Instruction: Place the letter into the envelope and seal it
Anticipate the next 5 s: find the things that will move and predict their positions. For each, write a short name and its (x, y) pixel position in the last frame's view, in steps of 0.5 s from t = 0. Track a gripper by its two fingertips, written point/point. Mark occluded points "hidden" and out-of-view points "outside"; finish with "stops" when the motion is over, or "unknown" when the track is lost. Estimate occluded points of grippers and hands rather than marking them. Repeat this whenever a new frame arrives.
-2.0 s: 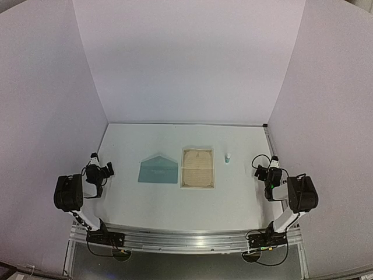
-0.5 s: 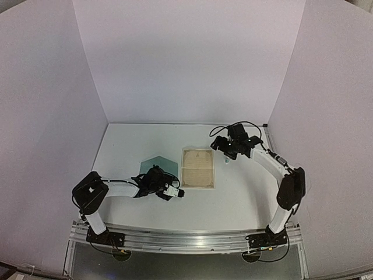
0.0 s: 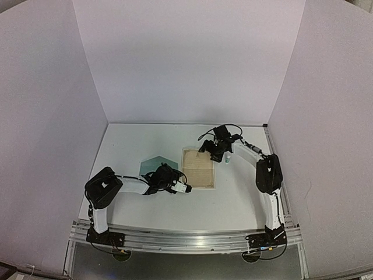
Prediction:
cream letter paper: (198, 168) (199, 167) (199, 167) (200, 166) (203, 160) (201, 152) (191, 162) (191, 149) (194, 141) stops
left gripper: (183, 174)/(174, 193) (186, 174)/(177, 193) (187, 176)/(179, 191) (184, 179)/(183, 181) (186, 164)/(185, 165) (181, 152)/(181, 154) (183, 150)/(183, 151) (183, 137)/(183, 138) (184, 130)/(184, 131) (184, 127)/(184, 128) (177, 129)/(179, 135)
right gripper: (199, 151)/(212, 159) (198, 155)/(210, 164) (200, 156)/(210, 167) (201, 154)/(211, 164) (202, 142)/(213, 151) (219, 136)/(231, 147) (218, 157)/(228, 173) (208, 159)/(213, 178) (203, 149)/(203, 166) (201, 144)/(200, 153) (202, 142)/(203, 144)

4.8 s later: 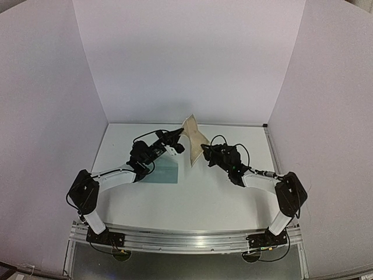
cream letter paper: (195, 139) (194, 141) (193, 142) (194, 136) (189, 124) (187, 123) (189, 127) (183, 141) (180, 150) (185, 150) (186, 150)
left gripper: (183, 128)/(184, 129) (168, 131)/(171, 144) (153, 133)/(159, 156) (156, 130)/(160, 145) (167, 129)/(170, 141) (170, 128)/(172, 136) (165, 127)/(166, 131) (163, 130)/(163, 132) (164, 136)/(164, 138) (167, 142)/(167, 144) (167, 145)/(167, 147)
right gripper: (201, 145)/(202, 146) (204, 139)/(204, 140) (206, 133)/(207, 135) (206, 127)/(206, 128) (206, 115)/(206, 116) (210, 115)/(208, 120) (217, 123)/(211, 134) (222, 132)/(212, 146) (216, 139)/(207, 151) (209, 138)/(201, 151) (209, 136)/(200, 150)

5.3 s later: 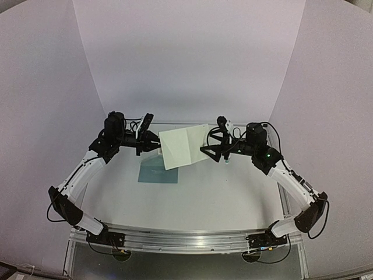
cream letter paper: (185, 146) (184, 146) (184, 143) (186, 142) (185, 139) (186, 143) (187, 148) (181, 155) (178, 157) (178, 149) (174, 142)
left gripper: (164, 143)/(164, 145) (163, 143)/(163, 145) (164, 137)/(164, 139) (166, 135)/(166, 137) (168, 135)/(168, 137) (165, 131)/(165, 143) (161, 126)/(161, 151) (170, 139)/(167, 156) (171, 152)/(171, 154) (170, 150)/(170, 151) (169, 144)/(169, 145)
right gripper: (209, 134)/(200, 149) (209, 124)/(202, 144) (205, 123)/(198, 142) (202, 128)/(197, 139) (197, 133)/(196, 136) (195, 137)/(194, 139) (192, 142)/(192, 144) (184, 149)/(184, 151) (183, 150)/(180, 154) (195, 136)/(183, 149) (199, 128)/(188, 146)

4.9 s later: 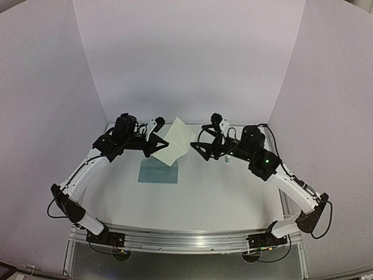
cream letter paper: (174, 142) (170, 147) (167, 151) (169, 154) (172, 158) (173, 161) (170, 155) (168, 144) (169, 137) (185, 137) (190, 145)
left gripper: (169, 143)/(169, 145) (170, 146)/(170, 148) (170, 149)/(170, 150) (169, 145)/(169, 153) (165, 140)/(166, 158) (162, 144)/(163, 158) (160, 146)/(162, 152) (160, 141)/(160, 144) (160, 136)/(160, 138) (149, 130)/(155, 136) (146, 158)/(150, 162)
right gripper: (202, 127)/(190, 144) (181, 139)/(173, 157) (175, 142)/(170, 155) (174, 151)/(172, 156) (176, 158)/(176, 160) (176, 160)/(176, 162) (178, 152)/(175, 157) (185, 138)/(178, 151) (176, 141)/(174, 144) (188, 144)/(188, 146) (193, 151)/(193, 153)

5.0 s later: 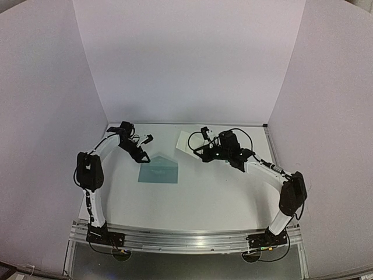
cream letter paper: (190, 144) (187, 150) (185, 151) (184, 151) (177, 155) (174, 157) (176, 154) (179, 148) (181, 144) stops
teal envelope: (159, 170) (159, 170) (160, 171) (162, 170) (168, 160) (174, 158) (175, 156) (175, 154) (175, 156) stops
left gripper: (146, 157)/(150, 162) (146, 163)/(149, 168) (148, 165)/(149, 167) (150, 163)/(150, 165) (156, 153)/(156, 154) (160, 152)/(160, 153) (161, 152)/(161, 153) (161, 152)/(161, 153) (161, 153)/(161, 154) stops
right gripper: (194, 150)/(194, 152) (191, 156)/(191, 158) (189, 156)/(189, 158) (189, 156)/(189, 158) (186, 157)/(186, 159) (186, 156)/(186, 157) (187, 153)/(187, 155) (189, 147)/(189, 148) (190, 144)/(190, 146) stops

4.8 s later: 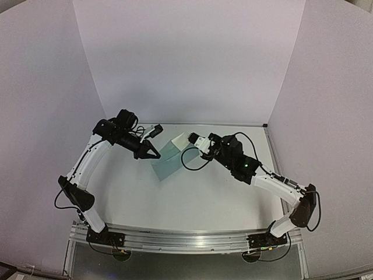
cream letter paper: (184, 141) (182, 144) (181, 148) (179, 151) (181, 148) (181, 149) (180, 154) (180, 160) (181, 163) (179, 169) (175, 171)
teal envelope: (174, 159) (173, 155) (172, 152) (171, 149) (169, 152) (167, 157) (165, 166) (163, 174) (168, 187) (171, 193) (171, 193)
left gripper: (160, 156)/(160, 157) (159, 154)/(159, 155) (158, 152)/(158, 153) (157, 150)/(157, 151) (155, 151)/(155, 153) (153, 155)/(153, 156) (152, 161)/(152, 163) (152, 168)/(152, 169) (157, 178)/(157, 179) (154, 166)/(155, 175) (157, 153)/(158, 170)
right gripper: (193, 142)/(193, 143) (192, 145)/(192, 147) (191, 148)/(191, 150) (190, 151)/(190, 153) (191, 149)/(191, 151) (191, 150)/(191, 152) (191, 155)/(191, 156) (190, 160)/(190, 161) (192, 164)/(192, 166) (190, 170)/(190, 172) (184, 172)/(184, 173)

